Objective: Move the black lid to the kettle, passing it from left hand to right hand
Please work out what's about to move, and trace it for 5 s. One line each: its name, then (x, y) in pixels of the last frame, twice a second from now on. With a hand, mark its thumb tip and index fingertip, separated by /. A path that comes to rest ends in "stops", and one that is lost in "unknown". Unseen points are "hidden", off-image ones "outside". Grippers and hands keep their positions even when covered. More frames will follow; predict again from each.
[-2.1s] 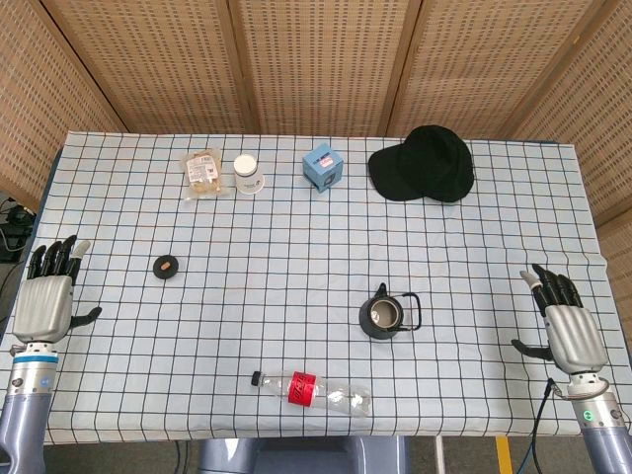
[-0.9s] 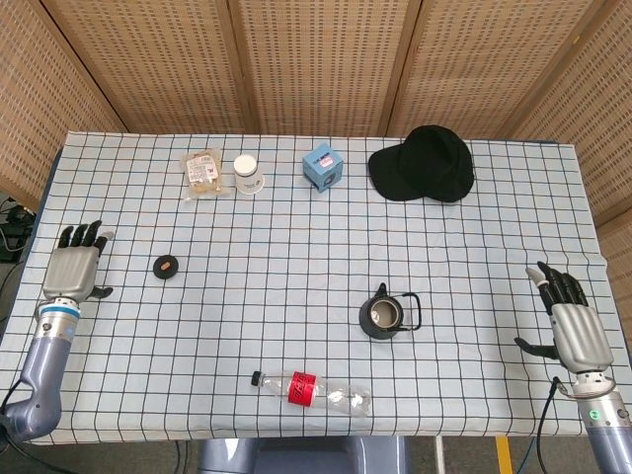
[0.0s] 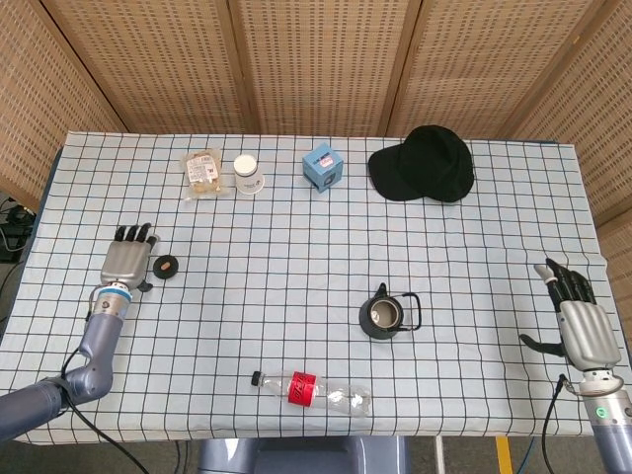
round black lid: (166, 267) (166, 267) (167, 266) (168, 264) (171, 257) (187, 253) (223, 256) (269, 264) (311, 275) stops
left hand: (152, 285)/(156, 238) (162, 283)/(166, 242) (165, 281)/(172, 245) (168, 278)/(175, 248) (170, 273)/(178, 242) (183, 270)/(194, 238) (218, 273)/(232, 241) (263, 280)/(281, 250) (304, 288)/(325, 260) (304, 285)/(327, 252) (243, 281)/(262, 229)
right hand: (520, 336)/(535, 266) (521, 336)/(536, 265) (521, 336)/(536, 265) (521, 337)/(535, 266) (521, 337)/(536, 266) (526, 336)/(543, 265) (531, 333)/(549, 263) (536, 330)/(556, 260) (542, 329)/(565, 258) (542, 329)/(565, 258) (535, 331)/(555, 262)

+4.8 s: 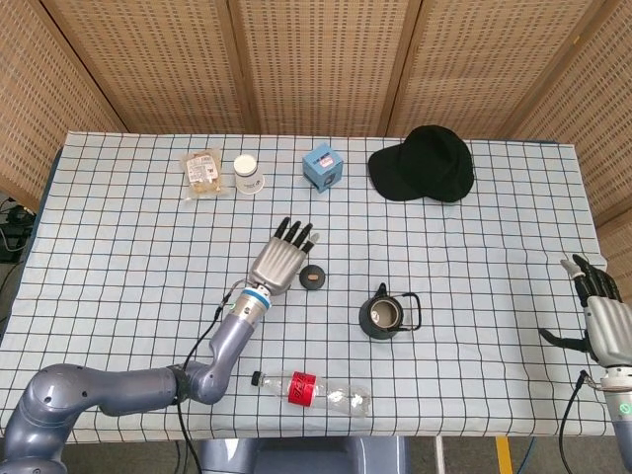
left hand: (290, 280)/(317, 235) (171, 281)/(181, 219) (97, 309)/(88, 243) (89, 304)/(76, 237) (87, 304)/(73, 237) (86, 305)/(73, 238) (86, 305)/(74, 237) stops
right hand: (540, 330)/(561, 261) (528, 334)/(546, 265) (504, 316)/(517, 246) (410, 287)/(404, 230) (358, 292)/(348, 246) (329, 295)/(318, 254) (320, 294)/(310, 255) (314, 294)/(305, 257) stops

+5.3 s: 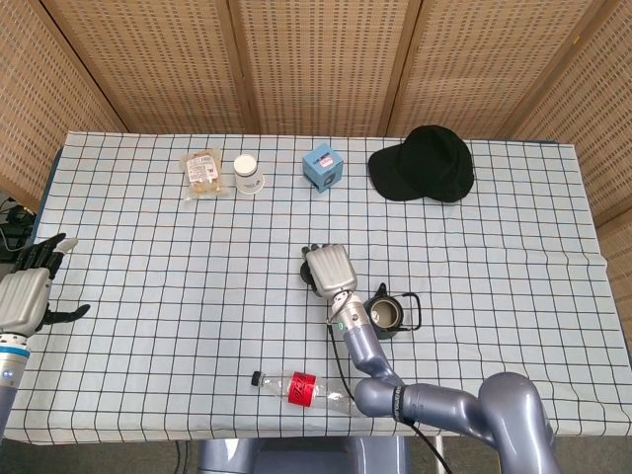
round black lid: (313, 273) (341, 275) (370, 287) (381, 297) (386, 303) (388, 307) (388, 310) stops
left hand: (89, 306)/(77, 239) (91, 308)/(80, 241) (91, 309)/(81, 242) (91, 310)/(80, 242) (94, 313)/(83, 245) (95, 314)/(85, 246) (96, 315)/(87, 247) stops
right hand: (315, 289)/(304, 256) (343, 292)/(332, 257) (372, 303)/(363, 269) (383, 314)/(374, 279) (390, 320)/(382, 285) (392, 323)/(384, 290) (391, 325)/(383, 292) (392, 326)/(384, 293) (398, 329)/(388, 293) (400, 332)/(390, 298) (398, 333)/(388, 305)

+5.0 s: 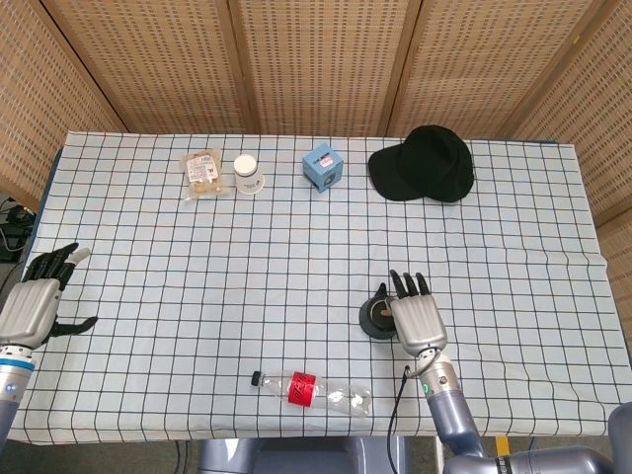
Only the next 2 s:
right hand: (398, 333)/(388, 305) (395, 335)/(384, 308) (401, 333)/(393, 298) (443, 330)/(443, 281) (494, 327)/(502, 263)

